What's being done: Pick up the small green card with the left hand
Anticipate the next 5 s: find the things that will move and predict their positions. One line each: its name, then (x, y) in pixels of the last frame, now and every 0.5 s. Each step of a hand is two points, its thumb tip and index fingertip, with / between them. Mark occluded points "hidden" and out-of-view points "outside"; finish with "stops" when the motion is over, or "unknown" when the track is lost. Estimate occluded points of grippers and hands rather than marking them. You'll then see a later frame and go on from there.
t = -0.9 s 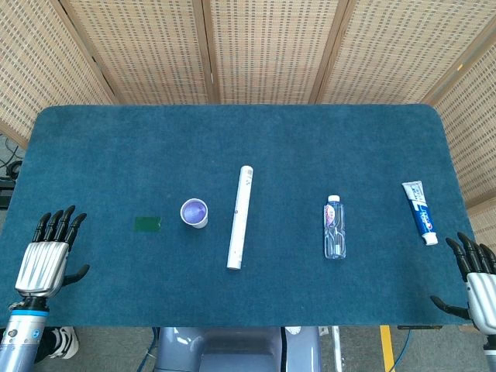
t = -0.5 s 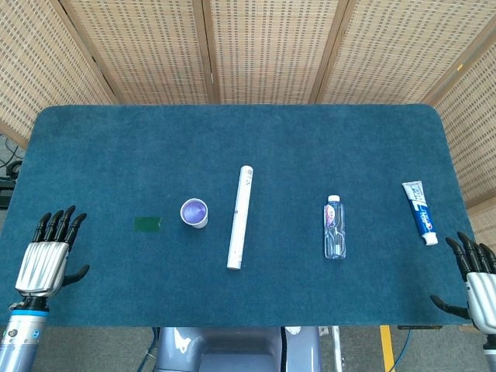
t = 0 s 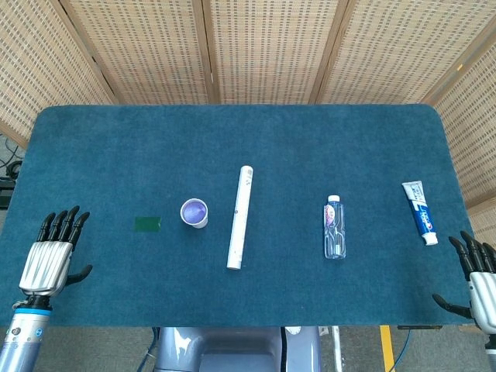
left hand: (91, 267)/(88, 213) (90, 266)/(87, 212) (94, 256)/(95, 204) (96, 244)/(102, 193) (99, 235)/(109, 186) (110, 236)/(124, 190) (120, 235)/(136, 193) (125, 233)/(142, 192) (132, 232)/(149, 193) (136, 228)/(151, 195) (140, 225)/(152, 197)

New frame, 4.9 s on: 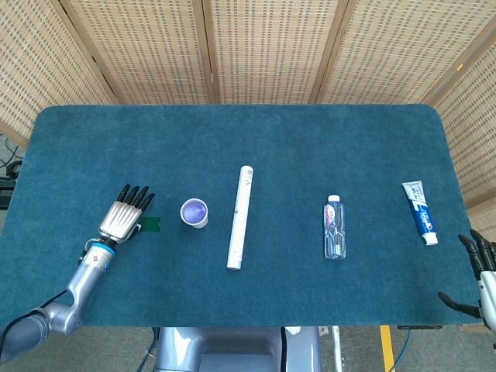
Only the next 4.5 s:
small green card: (147, 224) (147, 224) (147, 224) (147, 224) (148, 224) (148, 224) (149, 223) (153, 222) (162, 218) (161, 211)
left hand: (139, 226)/(153, 195) (140, 221)/(147, 207) (141, 219)/(145, 212) (141, 218)/(144, 214) (141, 217)/(143, 213) (141, 216)/(143, 212) (143, 214)/(145, 209) (154, 208)/(157, 203) (166, 203)/(168, 199) (157, 203)/(158, 198)

